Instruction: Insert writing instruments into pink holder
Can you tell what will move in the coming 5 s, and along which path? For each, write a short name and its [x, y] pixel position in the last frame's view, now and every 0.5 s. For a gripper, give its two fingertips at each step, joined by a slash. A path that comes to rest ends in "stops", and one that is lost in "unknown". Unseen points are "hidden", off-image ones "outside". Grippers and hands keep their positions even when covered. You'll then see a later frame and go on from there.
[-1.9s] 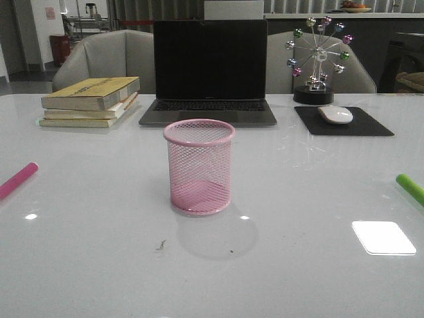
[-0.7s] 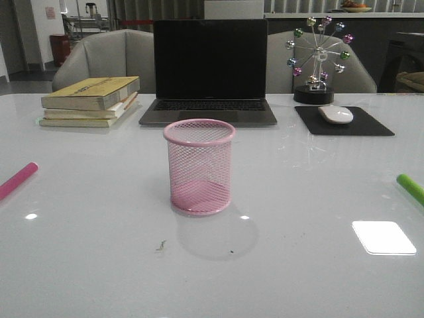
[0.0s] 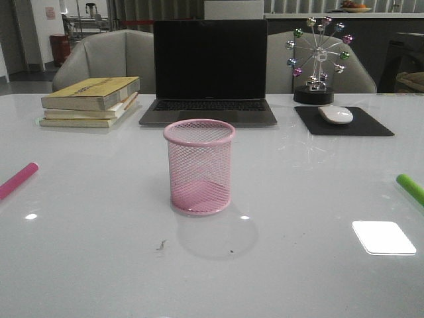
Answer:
green marker pen: [413, 189] [413, 189] [413, 189] [413, 189] [413, 189] [413, 189] [409, 169] [342, 93] [246, 59] [207, 111] [198, 148]
robot's right gripper: outside outside outside outside [398, 184]/outside [391, 194]/outside [397, 185]/[418, 186] [325, 45]/[347, 45] outside [189, 84]/[207, 80] [188, 96]/[216, 90]

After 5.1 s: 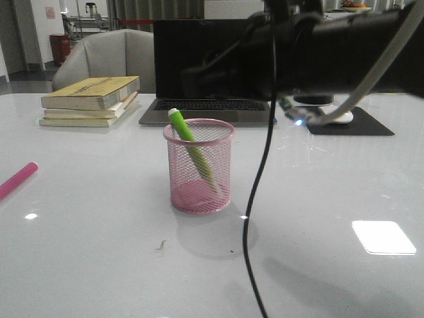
pink marker pen: [16, 182] [16, 182] [16, 182] [16, 182] [16, 182] [16, 182] [16, 182] [14, 183] [11, 184] [6, 143] [34, 30]
robot's left gripper: outside outside outside outside outside [13, 164]/[43, 166] [20, 172]/[49, 173] [22, 175]/[42, 176] [22, 178]/[37, 179] [13, 145]/[27, 146] outside
robot's right gripper: [195, 75]/[224, 70] outside outside outside stops

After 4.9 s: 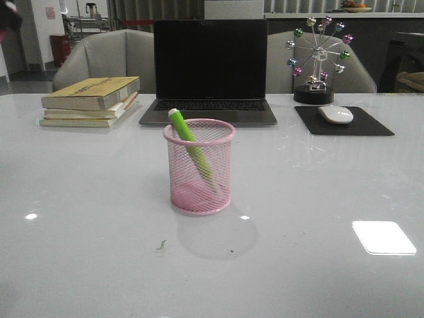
pink marker pen: [1, 34] [144, 15] [184, 78] [208, 155] stops
robot's left gripper: [3, 18]/[18, 18] outside [214, 59]/[228, 60] [211, 87]/[234, 89] [181, 19]/[212, 21] outside outside stops

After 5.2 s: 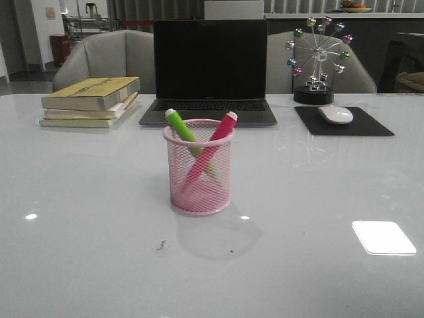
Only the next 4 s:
robot's right gripper: outside outside outside outside outside outside/[419, 22] outside stops

